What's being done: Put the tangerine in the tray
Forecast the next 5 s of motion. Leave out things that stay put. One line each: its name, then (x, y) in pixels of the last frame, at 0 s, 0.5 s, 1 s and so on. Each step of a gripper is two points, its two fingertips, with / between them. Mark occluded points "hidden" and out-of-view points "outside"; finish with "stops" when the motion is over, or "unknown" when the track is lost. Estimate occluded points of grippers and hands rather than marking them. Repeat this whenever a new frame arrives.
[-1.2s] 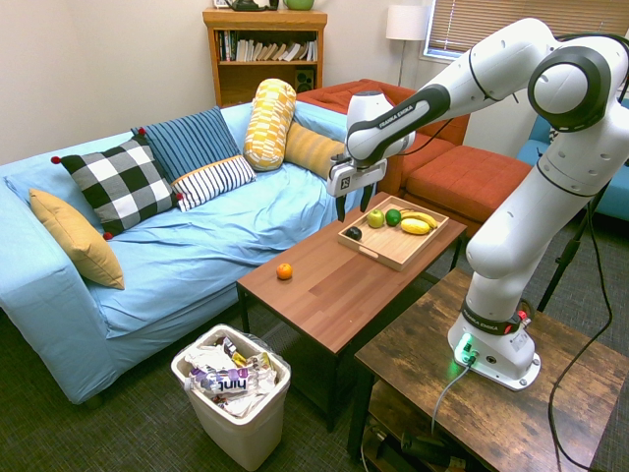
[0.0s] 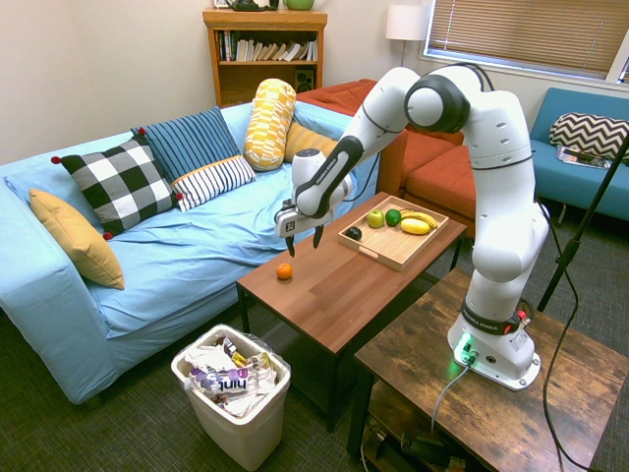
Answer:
orange tangerine: (284, 271) (284, 271) (284, 271) (287, 265) (295, 247) (312, 235) (347, 237) (382, 238) (395, 240) stops
robot gripper: (293, 257)/(316, 248) (285, 265)/(307, 257) (277, 274)/(298, 266) (276, 272)/(294, 265) (287, 251)/(302, 246) (306, 237)/(318, 234) (341, 238)/(353, 235) (376, 239)/(389, 237) (390, 241)/(402, 239) (383, 241)/(399, 238) (377, 238)/(399, 235)

